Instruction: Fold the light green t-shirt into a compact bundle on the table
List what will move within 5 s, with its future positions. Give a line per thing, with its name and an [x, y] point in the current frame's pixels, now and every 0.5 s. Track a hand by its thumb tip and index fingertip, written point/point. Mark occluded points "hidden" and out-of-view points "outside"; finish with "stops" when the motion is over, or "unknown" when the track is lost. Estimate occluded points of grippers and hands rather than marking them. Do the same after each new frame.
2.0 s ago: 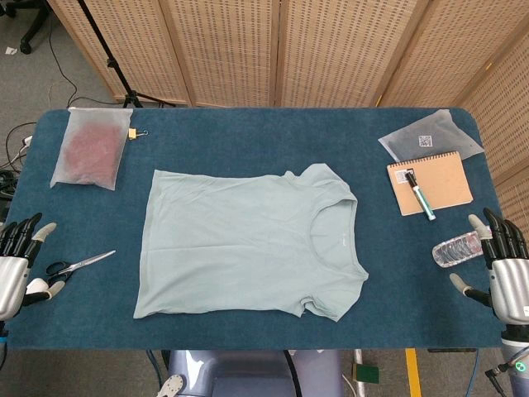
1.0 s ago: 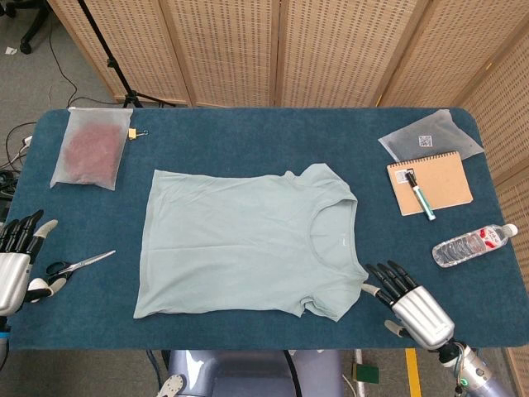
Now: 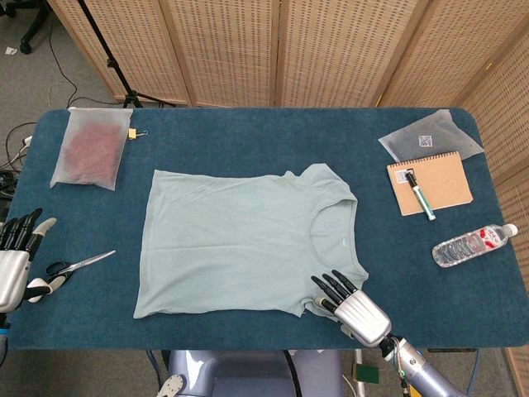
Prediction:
left robot hand: [64, 277]/[55, 219] [64, 277]/[56, 219] [64, 276]/[56, 219] [66, 277]/[58, 219] [74, 279]/[70, 222] [117, 307]/[134, 272] [132, 323]/[138, 306] [136, 324]/[141, 307] [143, 321]/[146, 306] [144, 315]/[146, 307] [142, 316]/[143, 311]
right robot hand: [341, 326]/[317, 301] [335, 321]/[315, 302] [329, 314]/[314, 302] [331, 313]/[318, 304] [330, 312]/[320, 304] [331, 311]/[322, 304] [334, 307]/[326, 302] [335, 305]/[329, 300] stops

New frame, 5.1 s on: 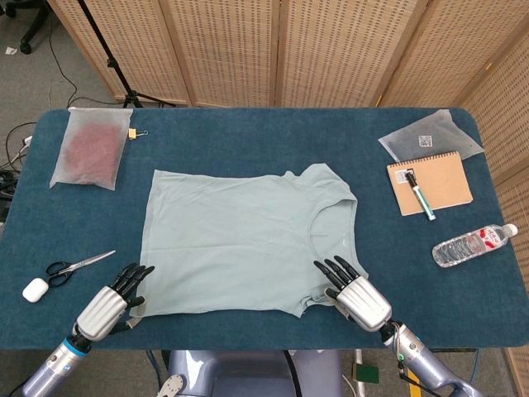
light green t-shirt: [251, 245] [250, 246] [245, 265] [241, 300] [239, 314] [239, 304] [240, 287] [241, 278] [241, 274] stops
left robot hand: [141, 316]/[142, 312] [139, 323]/[140, 319] [129, 348]/[131, 345] [111, 388]/[113, 385] [106, 395]/[108, 391] [106, 362]/[108, 358] [113, 310]/[115, 306] [122, 273]/[125, 267] [131, 254]/[134, 246] [135, 250]/[141, 234] [134, 249]/[144, 203]
right robot hand: [336, 304]/[330, 299] [333, 316]/[327, 311] [333, 348]/[327, 345] [339, 395]/[333, 392] [342, 395]/[336, 395] [339, 364]/[333, 359] [338, 309]/[333, 303] [338, 269]/[333, 261] [338, 245]/[331, 236] [339, 240]/[327, 220] [348, 248]/[332, 198]

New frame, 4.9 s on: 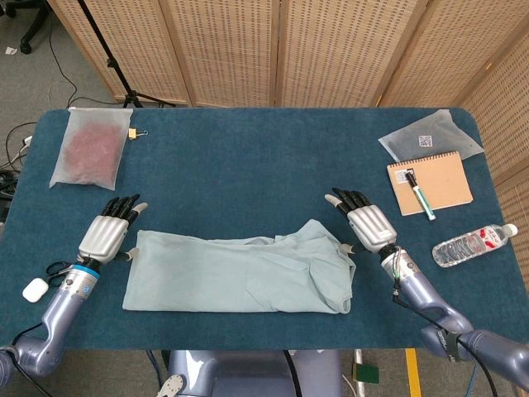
light green t-shirt: [241, 273] [241, 273] [241, 273] [241, 273] [241, 273] [241, 273] [241, 273] [224, 264] [174, 249] [134, 240] [123, 238]
left robot hand: [137, 250]/[147, 204] [122, 244]/[130, 198] [129, 245]/[137, 214] [137, 241]/[142, 219] [141, 241]/[145, 225] [143, 240]/[145, 231] [141, 239]/[142, 232] [119, 227]/[120, 220] [64, 208]/[66, 202] [21, 203]/[22, 195] [14, 203]/[16, 195]
right robot hand: [341, 246]/[326, 196] [373, 260]/[360, 203] [393, 287]/[385, 231] [399, 293]/[393, 237] stops

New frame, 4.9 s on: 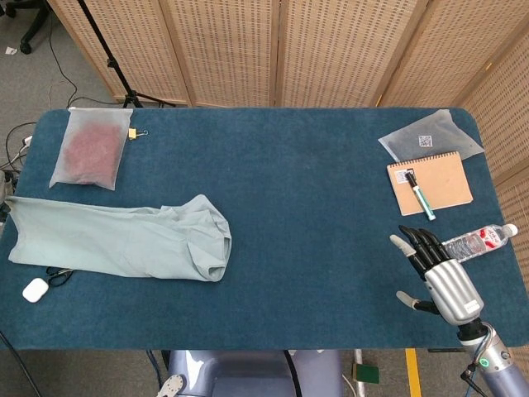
light green t-shirt: [122, 238] [123, 238] [139, 237] [160, 237] [170, 237] [174, 239] stops
left robot hand: [8, 203]/[10, 195] [36, 203]/[39, 196] [86, 197]/[89, 188] [137, 202]/[140, 193] [173, 206]/[177, 197] [197, 215]/[200, 207] [207, 219]/[210, 209] [214, 224]/[223, 191] [186, 216]/[198, 167] [144, 209]/[154, 170] [145, 217]/[154, 194]
right robot hand: [397, 292]/[391, 237] [398, 292]/[393, 236] [400, 292]/[394, 235] [402, 291]/[398, 234] [405, 290]/[402, 232] [406, 290]/[405, 232] [406, 290]/[406, 231] [407, 291]/[407, 231] [404, 292]/[403, 233] [400, 294]/[396, 236] [400, 294]/[396, 236]

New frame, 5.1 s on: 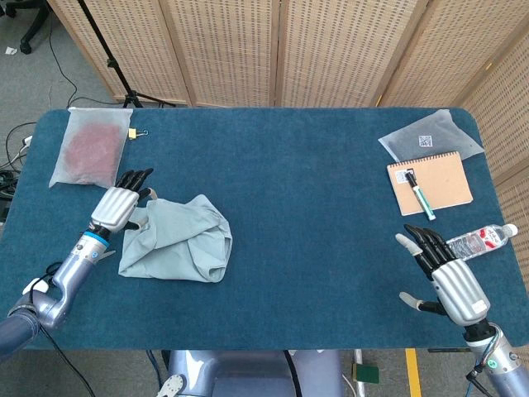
left robot hand: [147, 218]/[155, 198] [148, 216]/[154, 204] [148, 215]/[152, 209] [149, 216]/[153, 211] [153, 222]/[157, 217] [164, 240]/[170, 235] [187, 259]/[194, 256] [199, 273]/[206, 270] [204, 280]/[221, 274] [197, 269]/[225, 252] [177, 240]/[203, 210]

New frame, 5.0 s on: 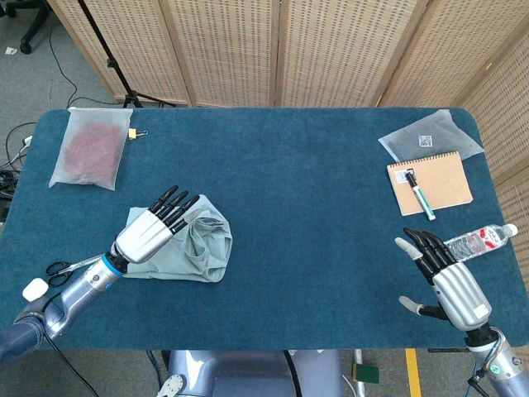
left robot hand: [177, 240]/[203, 210] [189, 236]/[217, 203] [210, 246]/[241, 212] [216, 249]/[251, 215] [210, 248]/[243, 215] [200, 249]/[228, 220] [210, 258]/[237, 229] [219, 265]/[248, 237] [212, 257]/[238, 227] [192, 235]/[215, 202] [199, 229]/[222, 196]

